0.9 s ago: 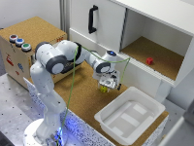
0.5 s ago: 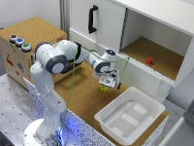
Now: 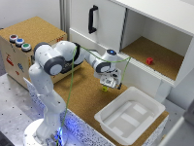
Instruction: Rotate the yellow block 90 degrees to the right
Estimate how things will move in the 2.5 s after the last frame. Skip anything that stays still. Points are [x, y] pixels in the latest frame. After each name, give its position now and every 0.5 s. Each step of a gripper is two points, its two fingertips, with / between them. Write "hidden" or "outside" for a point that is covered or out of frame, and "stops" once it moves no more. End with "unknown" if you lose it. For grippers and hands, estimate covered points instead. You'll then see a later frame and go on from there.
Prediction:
gripper: [109, 85]/[105, 84] [108, 84]/[105, 82] [106, 82]/[104, 80] [104, 82]/[105, 79] [104, 85]/[106, 83] [104, 87]/[106, 84]

